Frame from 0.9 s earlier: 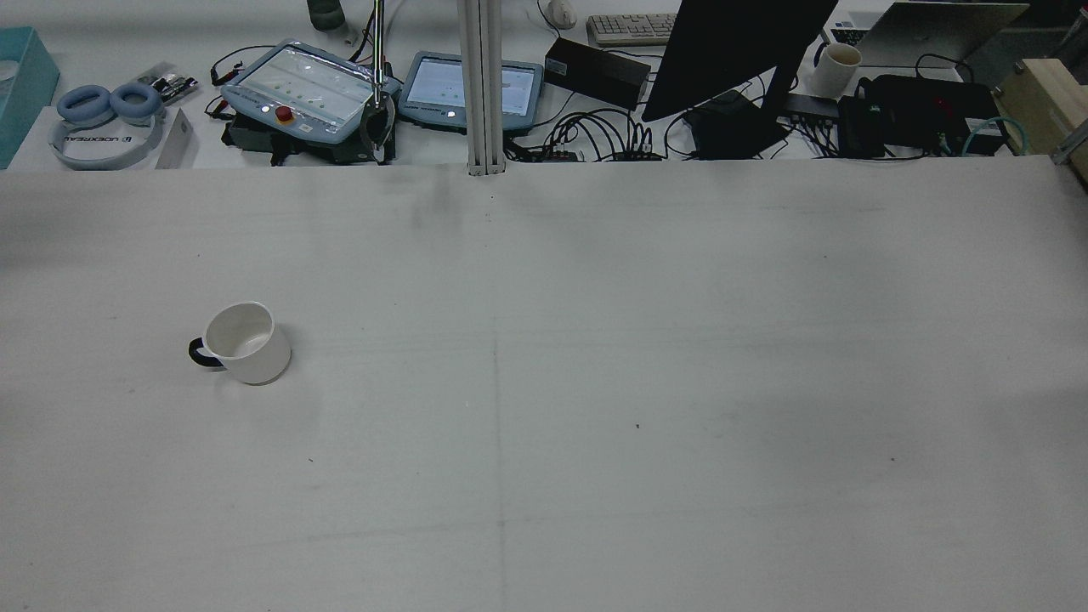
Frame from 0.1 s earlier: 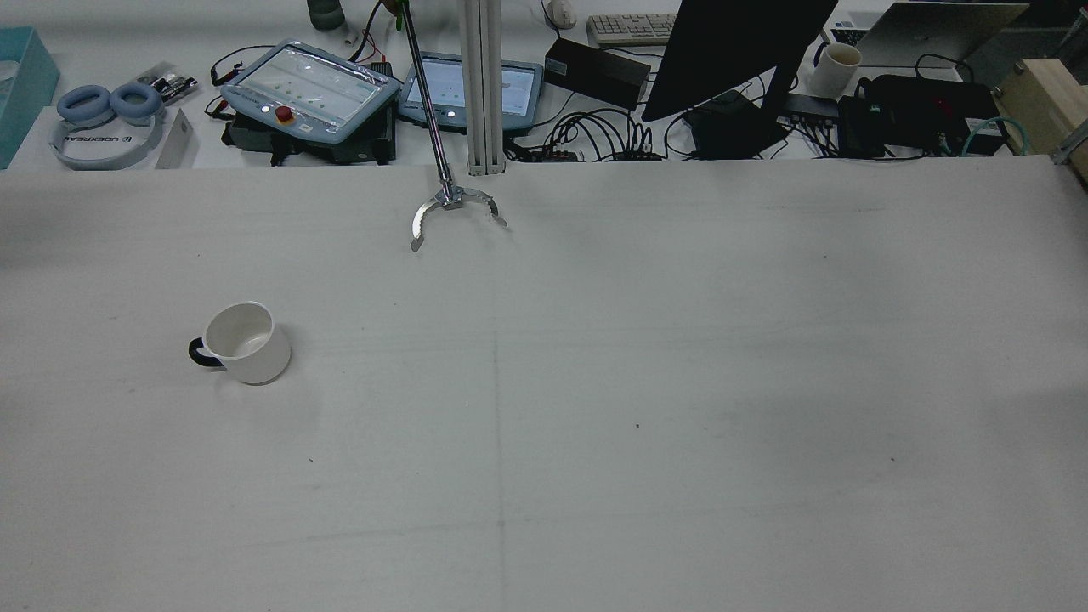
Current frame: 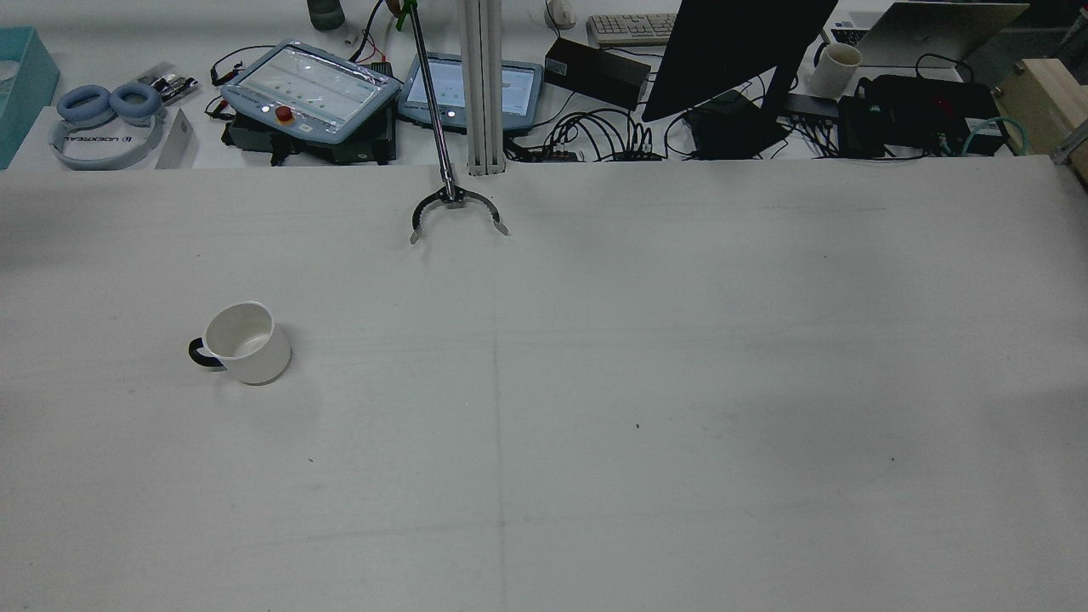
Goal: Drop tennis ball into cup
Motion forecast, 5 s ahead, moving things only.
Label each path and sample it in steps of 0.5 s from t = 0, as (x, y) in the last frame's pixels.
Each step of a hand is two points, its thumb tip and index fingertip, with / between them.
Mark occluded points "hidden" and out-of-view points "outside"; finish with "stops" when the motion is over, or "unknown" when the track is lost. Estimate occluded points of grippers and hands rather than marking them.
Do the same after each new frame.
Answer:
yellow tennis ball: hidden hidden (40, 92) (158, 174) (49, 124) hidden hidden hidden hidden hidden (154, 265)
black and white robot hand: outside outside (40, 111)/(117, 71) (156, 188)/(248, 160) (47, 134)/(127, 107) (0, 126)/(13, 109) (0, 114)/(25, 93) (0, 102)/(37, 77) (15, 111)/(65, 83) (91, 206)/(162, 175) (151, 284)/(237, 250)

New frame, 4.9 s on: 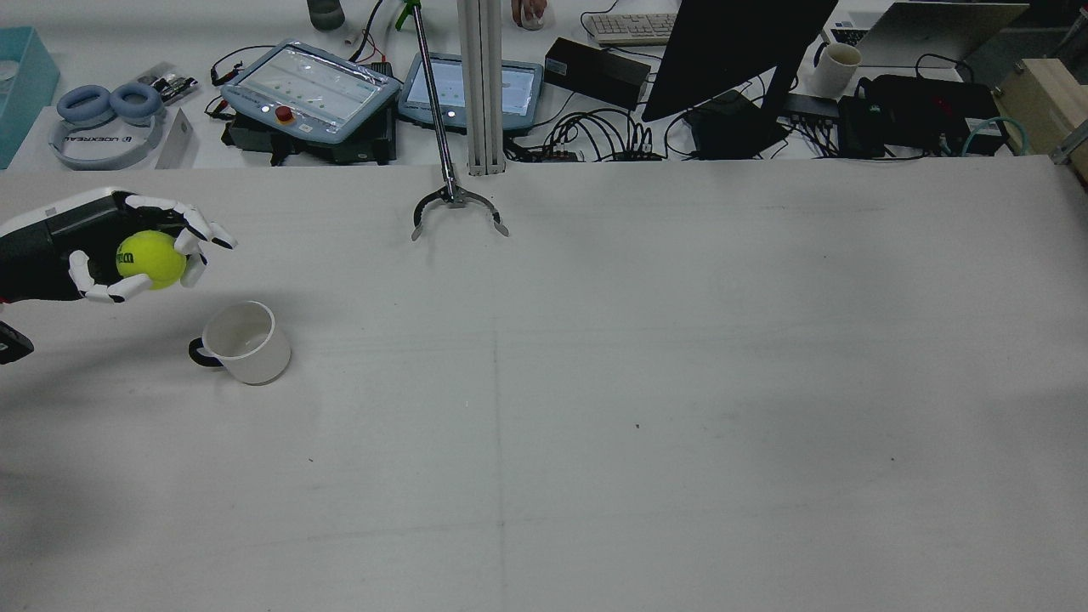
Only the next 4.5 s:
yellow tennis ball: (151, 260) (163, 282) (174, 303) (197, 300) (220, 294) (222, 295) (223, 296) (223, 292) (243, 325) (248, 341)
black and white robot hand: (148, 279)/(235, 245) (159, 300)/(244, 267) (171, 320)/(254, 289) (195, 317)/(274, 289) (218, 311)/(293, 281) (223, 307)/(303, 253) (226, 306)/(306, 242) (222, 292)/(297, 220) (180, 292)/(296, 218) (157, 285)/(284, 207)

